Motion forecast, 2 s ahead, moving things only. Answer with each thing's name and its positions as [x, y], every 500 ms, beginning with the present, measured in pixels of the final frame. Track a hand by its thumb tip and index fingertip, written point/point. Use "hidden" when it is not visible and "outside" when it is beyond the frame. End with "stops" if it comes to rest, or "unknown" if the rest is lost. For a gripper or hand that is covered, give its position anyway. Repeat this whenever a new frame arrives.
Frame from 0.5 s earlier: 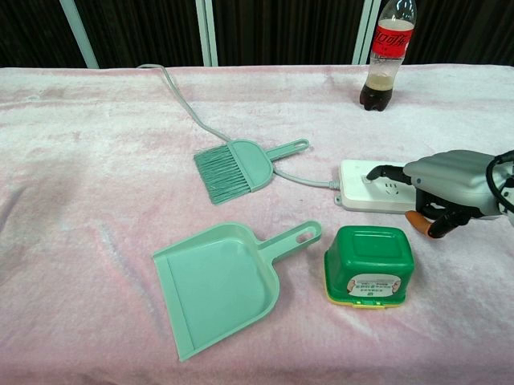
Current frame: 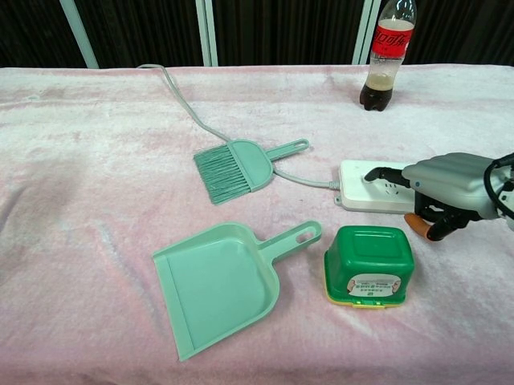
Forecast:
five-fingered robot hand: [406, 216]/[366, 180] [406, 216]/[366, 180] [405, 217]/[364, 180] [404, 212]/[364, 175] [448, 172]/[411, 101]

